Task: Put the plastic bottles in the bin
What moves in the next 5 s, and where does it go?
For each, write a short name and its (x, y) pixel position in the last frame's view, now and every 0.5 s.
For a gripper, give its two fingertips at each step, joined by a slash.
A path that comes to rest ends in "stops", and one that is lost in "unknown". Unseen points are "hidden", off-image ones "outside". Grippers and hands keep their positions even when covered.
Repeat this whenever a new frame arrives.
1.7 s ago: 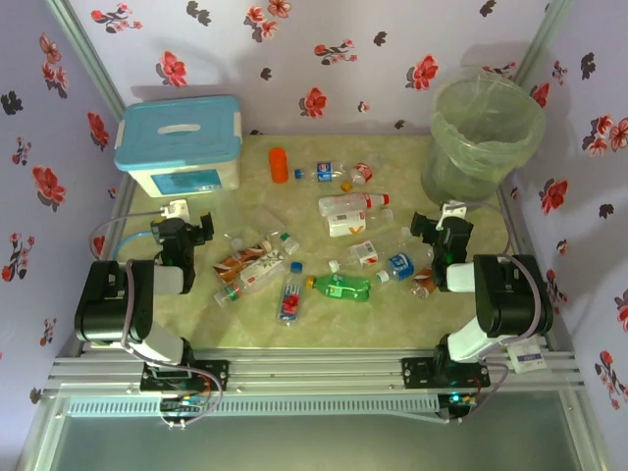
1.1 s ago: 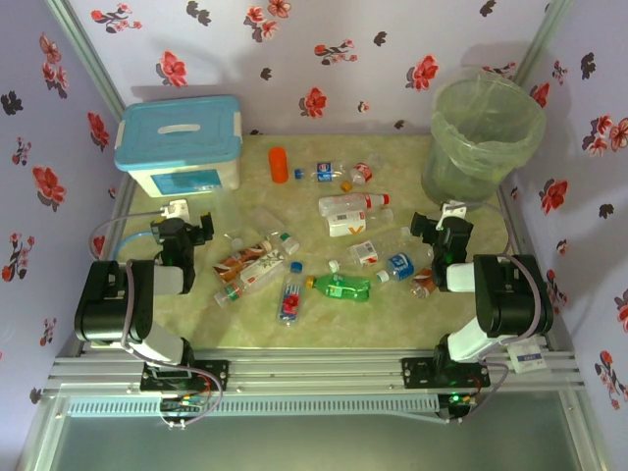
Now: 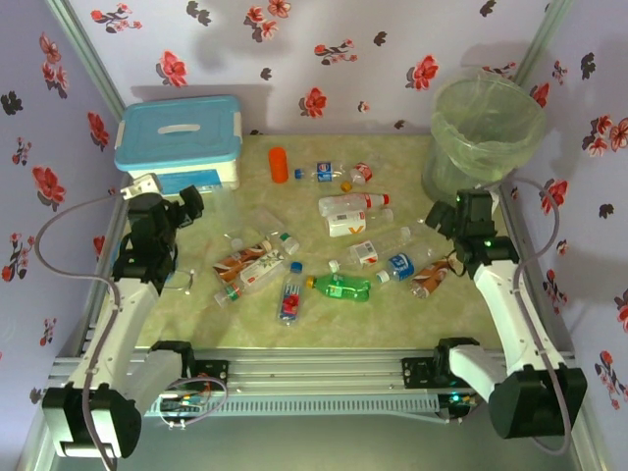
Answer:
brown coffee bottle: (431, 278) (431, 278) (432, 279) (434, 245) (453, 163) (483, 81) (480, 98) (467, 108) (453, 119) (444, 127) hidden
bin with green liner: (481, 138) (481, 138) (481, 138) (481, 138) (481, 138) (481, 138) (480, 139) (470, 145) (461, 151) stops
robot's left gripper: (152, 206)/(187, 190) (172, 223)/(204, 206) (176, 225)/(207, 207) (181, 225)/(211, 207) (187, 228)/(217, 210) (188, 232)/(218, 215) (189, 234)/(219, 218) (190, 237)/(220, 220) (192, 241)/(222, 225) (193, 243)/(224, 227) (198, 240)/(228, 226)
robot's right gripper: (440, 213)/(474, 230) (416, 275)/(440, 293) (422, 277)/(439, 290) (423, 262)/(439, 272) (418, 176)/(436, 182) (469, 92)/(487, 100) (474, 104)/(490, 111) (463, 128)/(478, 134) (431, 143)/(445, 149) (445, 136)/(459, 141) (441, 153)/(461, 158)

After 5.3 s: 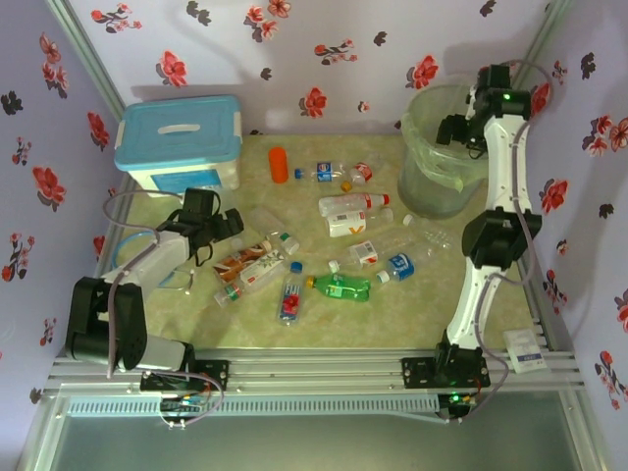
clear square bottle with white cap: (228, 216) (228, 216) (229, 217) (227, 210) (230, 189) (289, 184) (295, 179) (301, 175) (375, 136) (465, 89) (457, 119)
robot's left gripper: (202, 234)/(234, 222) (210, 226)/(240, 216) (223, 231)/(243, 223) (216, 222)/(234, 216) (220, 208)/(239, 206) (274, 201)/(290, 210) (283, 198)/(299, 208) (276, 196)/(305, 214) (246, 215)/(280, 226) (225, 242)/(260, 250) (233, 252)/(265, 263)
robot's right gripper: (445, 141)/(475, 148) (451, 126)/(490, 134) (436, 133)/(473, 141) (429, 139)/(463, 146) (379, 145)/(406, 146) (303, 171)/(329, 173) (302, 161)/(317, 168) (307, 158)/(319, 163) (396, 78)/(413, 84) (470, 73)/(491, 81) (454, 104)/(474, 108)

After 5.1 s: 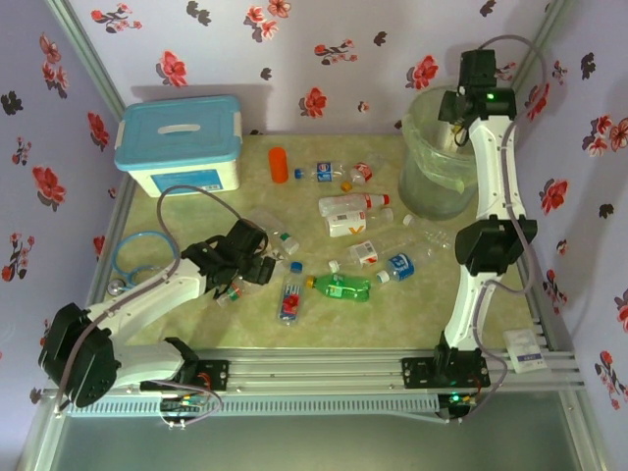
clear tea bottle with green and red neck label: (252, 277) (252, 277) (252, 277) (252, 278) (259, 287) (258, 288) (267, 251) (283, 224) (292, 211) (292, 210) (311, 181)
robot's left gripper: (234, 254)/(265, 265) (233, 258)/(263, 269) (236, 257)/(264, 267) (240, 264)/(266, 275) (246, 271)/(270, 281) (249, 274)/(268, 282) (255, 245)/(273, 252) (276, 206)/(293, 212) (282, 198)/(298, 204) (282, 198)/(298, 203) (272, 189)/(303, 200)
robot's right gripper: (450, 111)/(469, 114) (431, 134)/(455, 138) (434, 130)/(462, 136) (450, 105)/(483, 112) (437, 122)/(467, 130) (434, 121)/(463, 130) (378, 130)/(404, 131) (309, 170)/(330, 173) (290, 172)/(306, 178) (288, 177)/(299, 182) (299, 164)/(310, 169)

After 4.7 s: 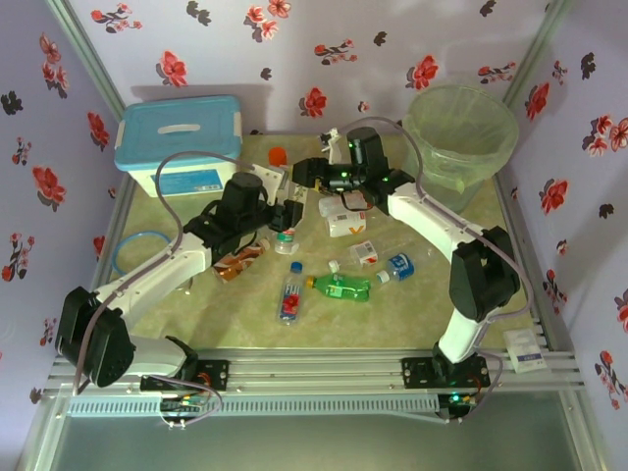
clear tea bottle with green and red neck label: (291, 210) (324, 162) (417, 88) (445, 106) (462, 123) (449, 135) (432, 139) stops
robot's left gripper: (279, 197)/(300, 204) (262, 192)/(294, 203) (255, 204)/(287, 214) (255, 205)/(287, 214) (257, 207)/(289, 215) (258, 208)/(289, 216) (258, 209)/(290, 216) (260, 210)/(292, 217) (256, 213)/(289, 218) (249, 217)/(282, 218) (228, 222)/(261, 218)
robot's right gripper: (288, 177)/(299, 181) (324, 131)/(336, 136) (433, 59)/(444, 70) (491, 60)/(503, 73) (472, 98)/(479, 114) (467, 108)/(475, 130) (464, 111)/(474, 135) (446, 103)/(465, 119) (374, 130)/(401, 126) (351, 216)/(371, 188) (354, 235)/(361, 205)

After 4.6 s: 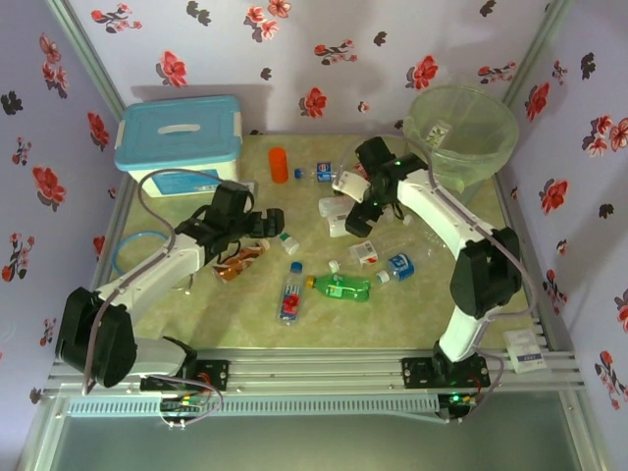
bottle with white label and orange V: (358, 222) (358, 222) (358, 222) (358, 221) (356, 211) (355, 202) (377, 163) (415, 104) (434, 92) (440, 112) (442, 128)
robot's left gripper: (244, 217)/(277, 217) (226, 224)/(259, 220) (225, 225)/(257, 221) (225, 225)/(257, 221) (225, 225)/(257, 220) (225, 224)/(257, 219) (218, 230)/(249, 224) (214, 233)/(245, 226) (213, 237)/(244, 229) stops
robot's right gripper: (354, 227)/(370, 198) (353, 236)/(360, 207) (352, 236)/(358, 208) (352, 235)/(357, 212) (352, 230)/(356, 210) (350, 216)/(355, 196) (354, 167)/(366, 151) (400, 94)/(422, 88) (443, 84)/(463, 86) (438, 118)/(456, 123) (434, 135)/(457, 143)

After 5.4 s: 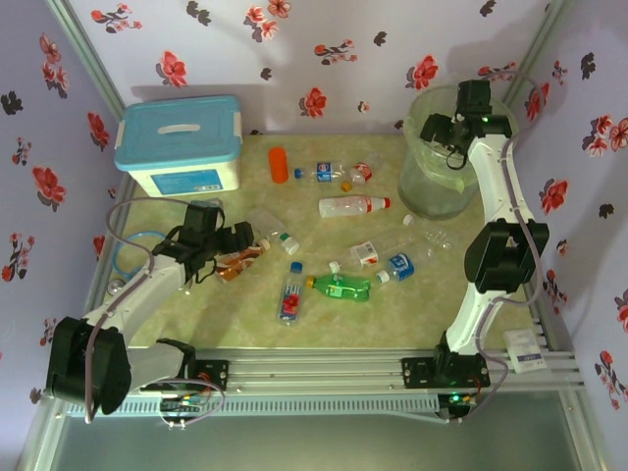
clear bottle with green neck band: (274, 230) (274, 230) (274, 230) (274, 230) (274, 230) (274, 230) (274, 230) (276, 229) (285, 216) (314, 182) (405, 107)
robot's left gripper: (215, 239)/(245, 231) (216, 238)/(247, 231) (217, 237)/(249, 230) (217, 237)/(249, 230) (217, 237)/(249, 230) (212, 244)/(243, 235) (203, 246)/(234, 235) (205, 245)/(235, 235) (205, 244)/(236, 234) stops
robot's right gripper: (431, 134)/(460, 146) (433, 131)/(464, 142) (447, 102)/(479, 114) (384, 114)/(414, 113) (313, 168)/(336, 159) (280, 213)/(299, 202) (267, 230)/(291, 215) (262, 231)/(286, 218) (270, 229)/(286, 222) (289, 184)/(305, 177) (404, 92)/(426, 93)

